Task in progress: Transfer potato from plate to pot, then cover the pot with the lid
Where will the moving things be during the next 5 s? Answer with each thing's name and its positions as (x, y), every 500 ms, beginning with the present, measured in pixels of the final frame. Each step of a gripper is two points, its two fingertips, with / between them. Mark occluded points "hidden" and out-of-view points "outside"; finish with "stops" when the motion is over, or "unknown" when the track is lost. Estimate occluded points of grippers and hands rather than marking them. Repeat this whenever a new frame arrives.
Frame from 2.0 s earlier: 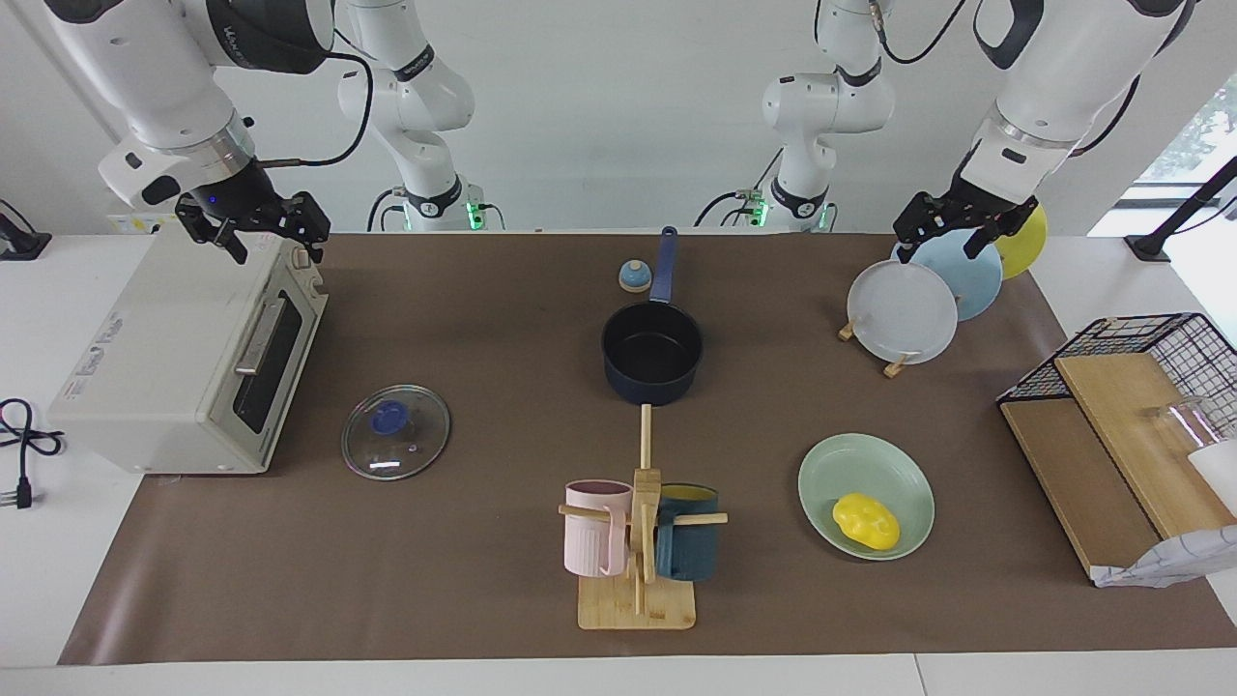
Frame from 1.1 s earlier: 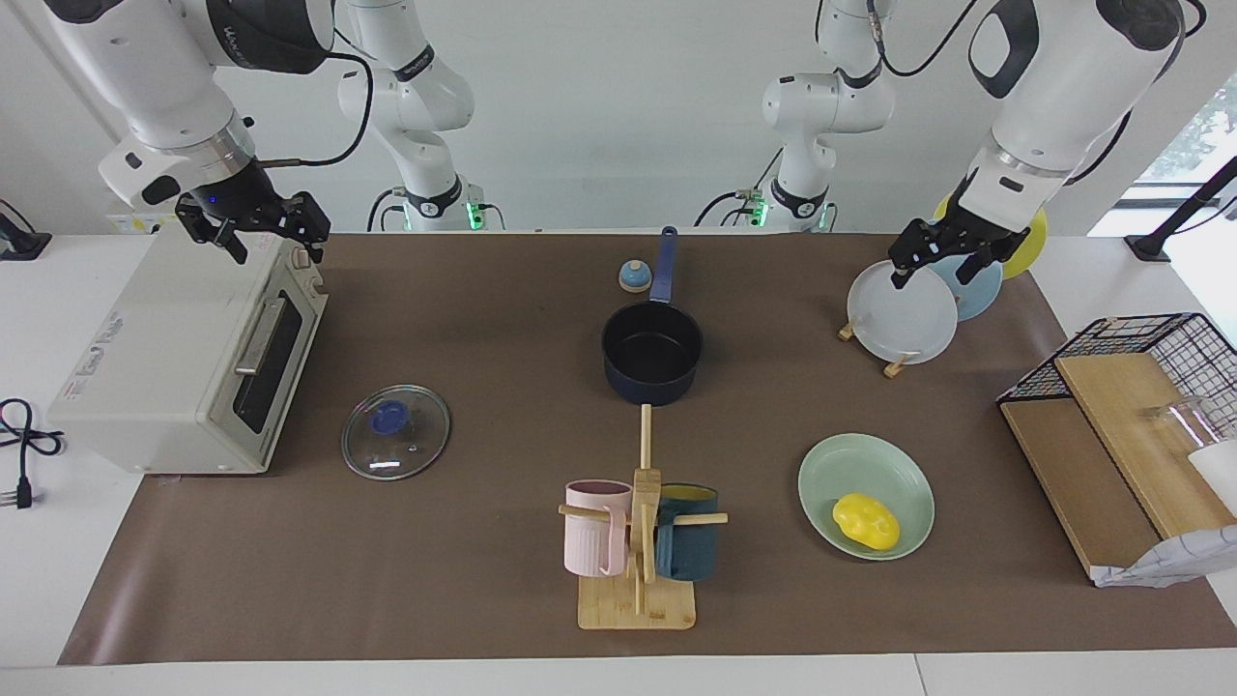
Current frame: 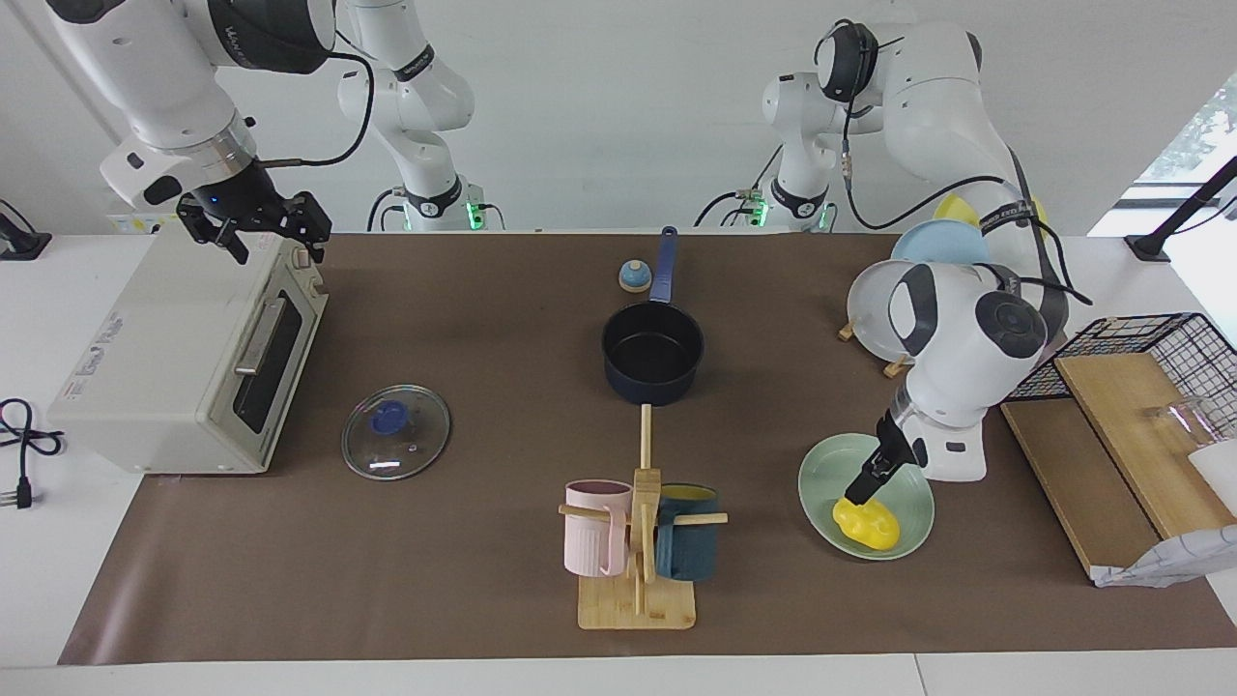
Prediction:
yellow potato: (866, 520) (866, 520) (866, 520) (866, 520) (866, 520) (867, 519) (869, 516) (850, 465) (761, 363) (681, 341) (671, 340)
robot's left gripper: (857, 497)/(887, 459) (854, 514)/(878, 472) (862, 526)/(885, 485) (864, 537)/(889, 497) (855, 537)/(881, 498) (854, 535)/(878, 498) (857, 531)/(877, 502) (864, 474)/(885, 444) (748, 375)/(773, 347) (659, 350)/(683, 327) (656, 352)/(679, 331)
robot's right gripper: (247, 259)/(317, 259) (285, 299)/(355, 293) (327, 384)/(391, 376) (360, 412)/(418, 400) (350, 426)/(406, 410) (358, 434)/(412, 419) (366, 434)/(421, 418) (366, 435)/(421, 419) (371, 435)/(415, 422) (374, 435)/(411, 423) (368, 419)/(407, 406)

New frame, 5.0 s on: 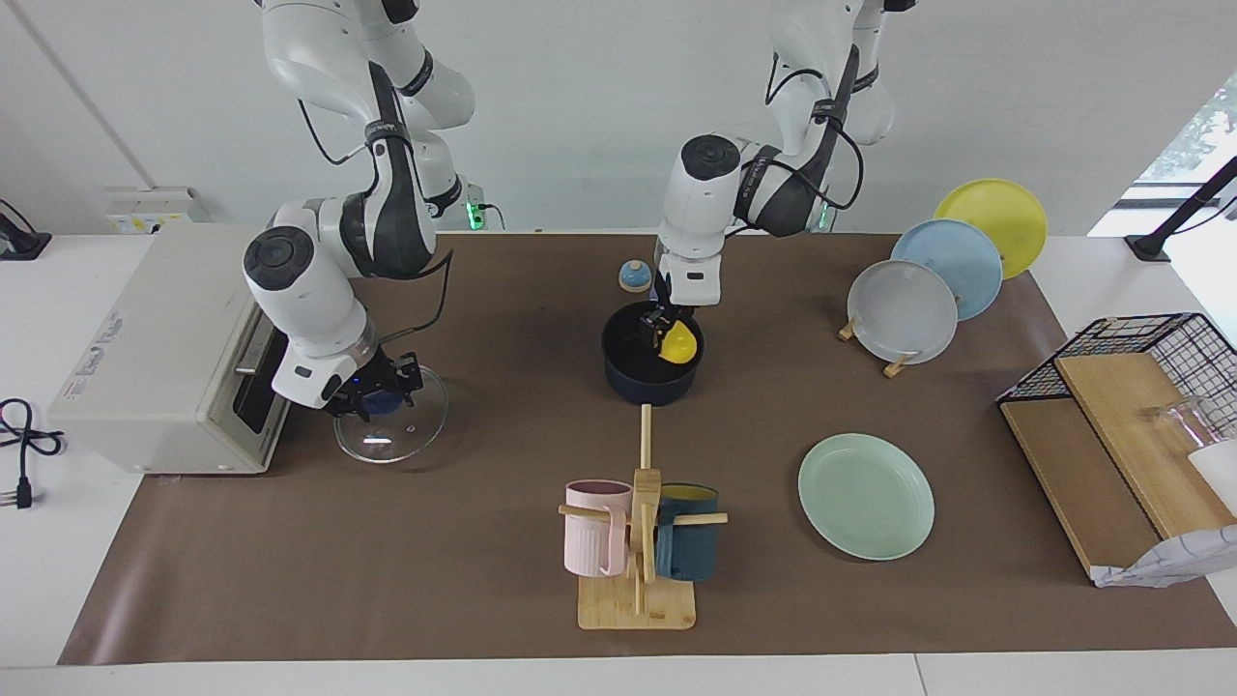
glass lid with blue knob: (390, 414) (392, 360) (390, 335) (398, 334) (404, 333) (404, 333) (411, 331) (459, 324) (591, 309) (640, 306) (650, 324)
robot's left gripper: (655, 352)/(678, 330) (650, 350)/(672, 330) (649, 351)/(671, 331) (644, 354)/(666, 334) (642, 355)/(664, 335) (646, 355)/(670, 334) (660, 361)/(694, 334) (782, 346)/(820, 318) (894, 310)/(947, 292) (924, 268)/(988, 259) (897, 262)/(962, 255)
robot's right gripper: (368, 416)/(407, 403) (372, 364)/(413, 348) (368, 338)/(412, 322) (376, 336)/(419, 321) (381, 335)/(425, 321) (382, 335)/(425, 321) (382, 335)/(426, 321) (424, 325)/(468, 314) (586, 303)/(626, 297) (620, 302)/(658, 296) (637, 316)/(674, 311)

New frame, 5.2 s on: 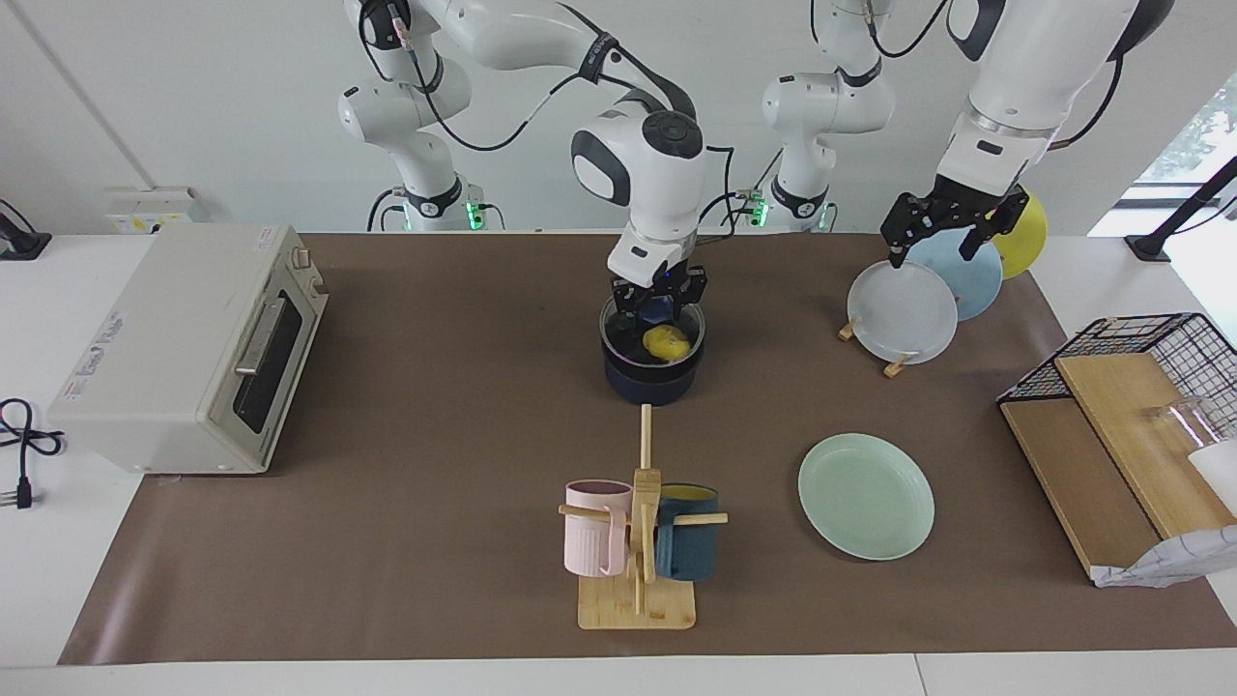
robot's left gripper: (901, 262)/(966, 255) (916, 263)/(983, 256) (911, 267)/(978, 261) (911, 269)/(977, 263) (921, 270)/(988, 266) (922, 271)/(989, 267) (911, 265)/(976, 262) (908, 263)/(973, 261) (909, 263)/(973, 261) (910, 264)/(974, 262) (921, 267)/(985, 264)
robot's right gripper: (636, 325)/(672, 320) (640, 334)/(675, 329) (640, 335)/(675, 330) (641, 336)/(676, 331) (640, 337)/(676, 332) (641, 339)/(676, 334) (639, 339)/(678, 334) (631, 340)/(684, 334) (583, 313)/(644, 311) (398, 284)/(469, 283) (289, 254)/(361, 254)

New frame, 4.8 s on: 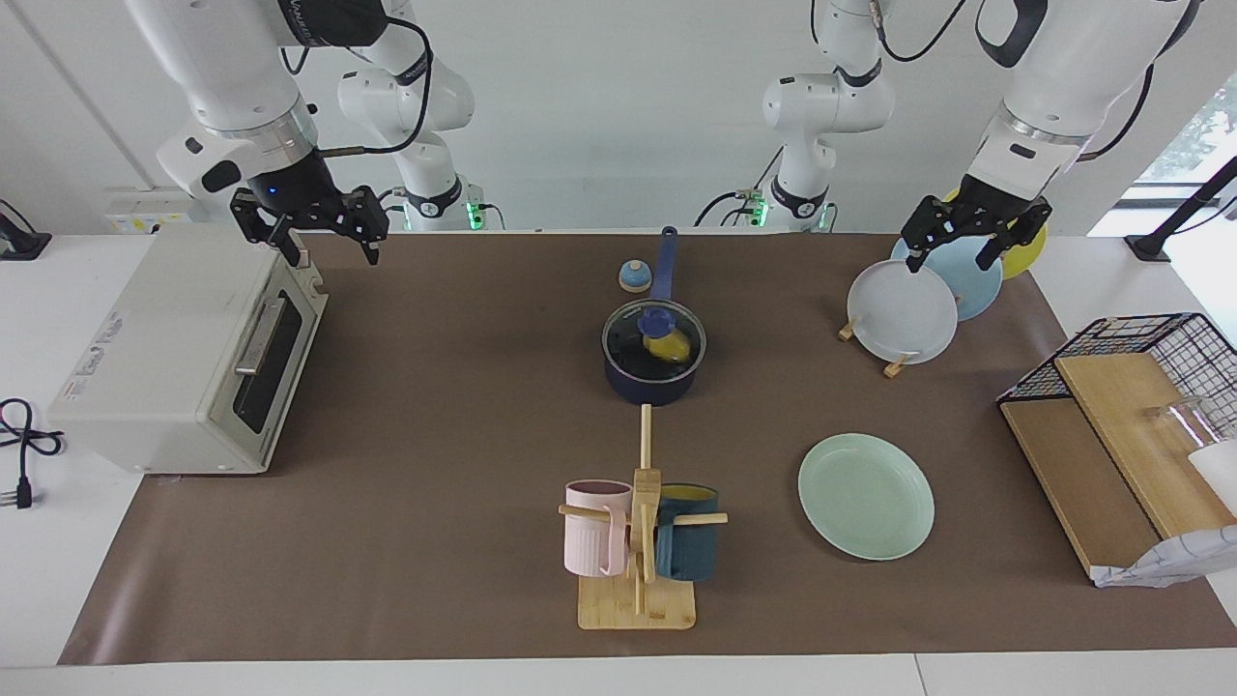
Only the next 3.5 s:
robot's right gripper: (299, 261)/(372, 260) (270, 263)/(340, 264) (237, 268)/(307, 266) (231, 267)/(303, 264) (229, 266)/(301, 264) (251, 266)/(322, 265) stops

